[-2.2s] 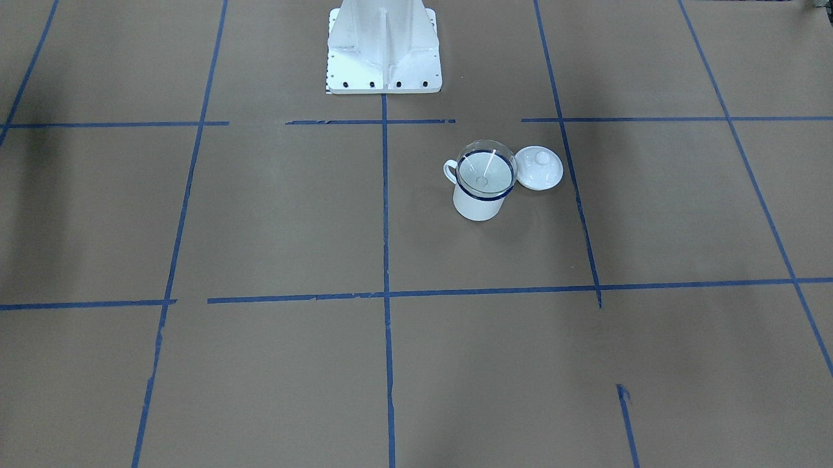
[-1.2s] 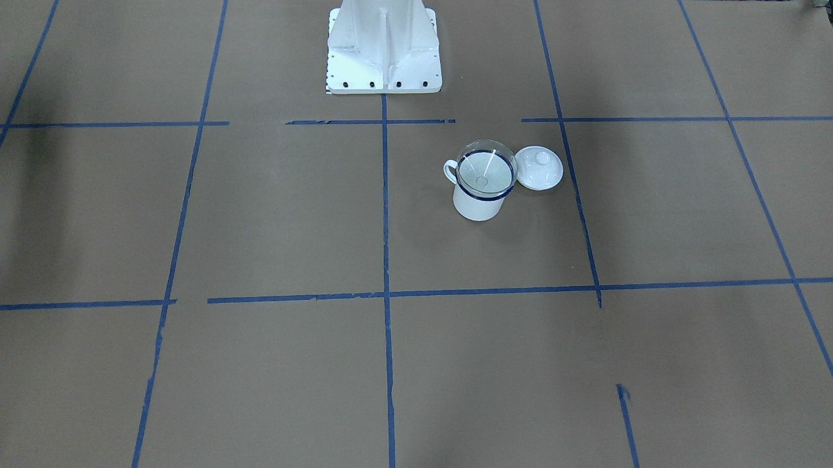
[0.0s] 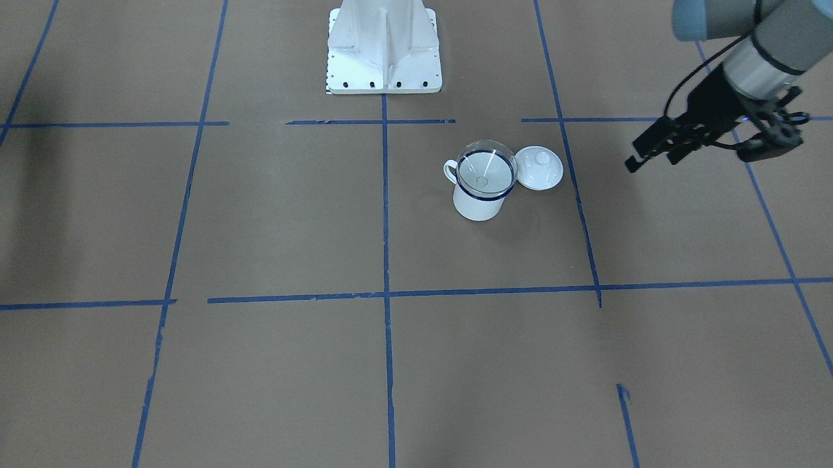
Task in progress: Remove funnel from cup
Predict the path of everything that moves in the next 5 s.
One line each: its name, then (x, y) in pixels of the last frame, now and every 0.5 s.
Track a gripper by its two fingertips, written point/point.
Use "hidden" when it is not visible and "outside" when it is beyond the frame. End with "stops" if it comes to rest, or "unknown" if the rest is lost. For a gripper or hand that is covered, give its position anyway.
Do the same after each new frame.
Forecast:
clear plastic funnel: (485, 169) (485, 169) (485, 169) (485, 169) (485, 169) (485, 169) (485, 169) (490, 166) (495, 163) (502, 171) (526, 241)
robot's left gripper: (673, 163)/(635, 169) (568, 162)/(525, 176) (526, 173)/(482, 191) (502, 178)/(461, 198) (490, 178)/(453, 196) (479, 175)/(451, 188) (470, 177)/(455, 184) (465, 179)/(457, 182) (461, 171)/(459, 171) (470, 167)/(468, 168) (497, 231)/(495, 232)

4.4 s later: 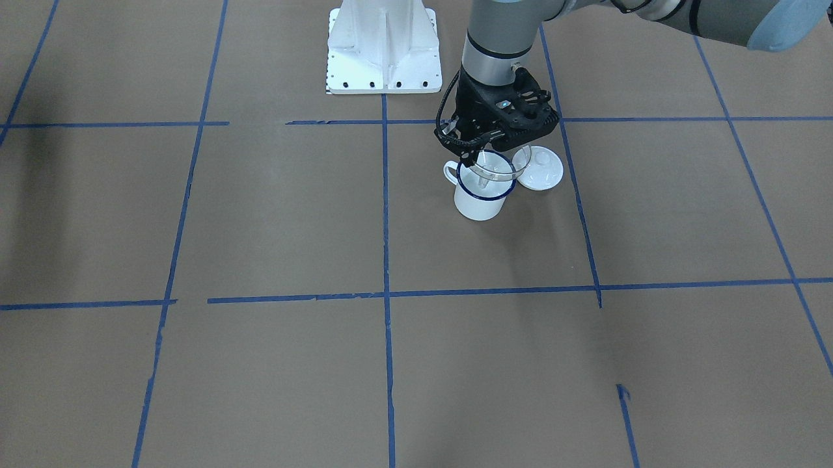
clear plastic funnel: (498, 160) (523, 229) (547, 299) (553, 331) (543, 327) (537, 326) (535, 329) stops
robot's left gripper: (467, 163)/(465, 164) (492, 217)/(490, 217) (528, 308)/(526, 310) (544, 350)/(544, 351) (532, 340)/(531, 341) (530, 328)/(529, 329) (531, 327)/(530, 329) (543, 310)/(532, 324) (567, 248)/(545, 269) (584, 188)/(555, 211) (567, 157)/(540, 181)

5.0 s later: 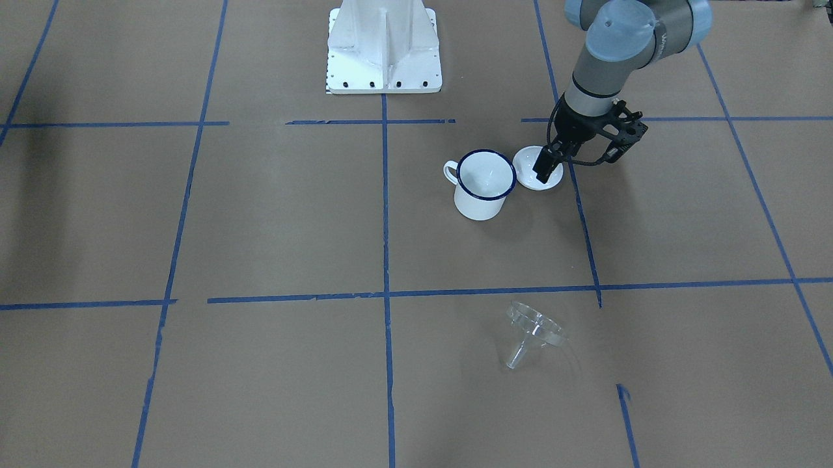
white round lid: (538, 168) (538, 168) (538, 168) (540, 167) (548, 162) (556, 158) (551, 159) (531, 166) (511, 173) (502, 174) (499, 172)
robot's left gripper: (568, 158)/(541, 182) (558, 148)/(533, 171) (552, 145)/(527, 168) (550, 148)/(530, 167) (544, 154)/(534, 163) (559, 147)/(550, 157) (564, 138)/(553, 148) (537, 145)/(525, 156) (512, 159)/(500, 171) (497, 162)/(484, 173) (496, 157)/(483, 168)

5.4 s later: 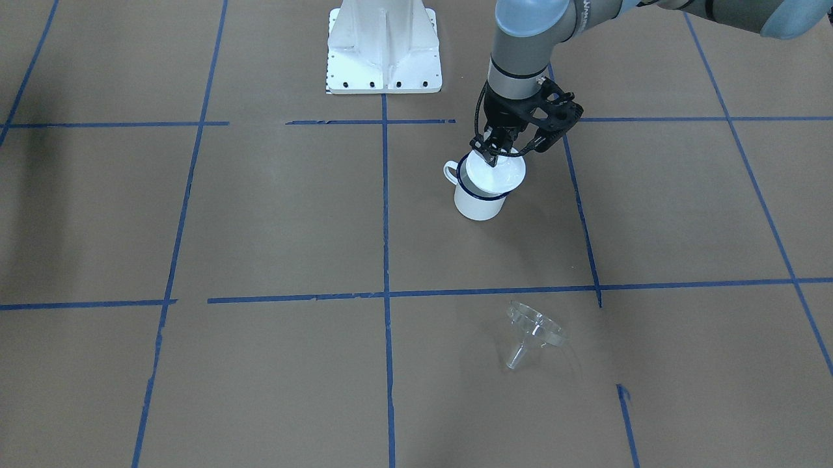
robot's left gripper: (502, 153)/(490, 164) (495, 152)/(483, 163) (494, 152)/(482, 162) (495, 154)/(482, 164) (494, 156)/(481, 166) (493, 161)/(479, 172) (509, 149)/(472, 173) (574, 141)/(531, 159) (741, 143)/(686, 150) outside outside

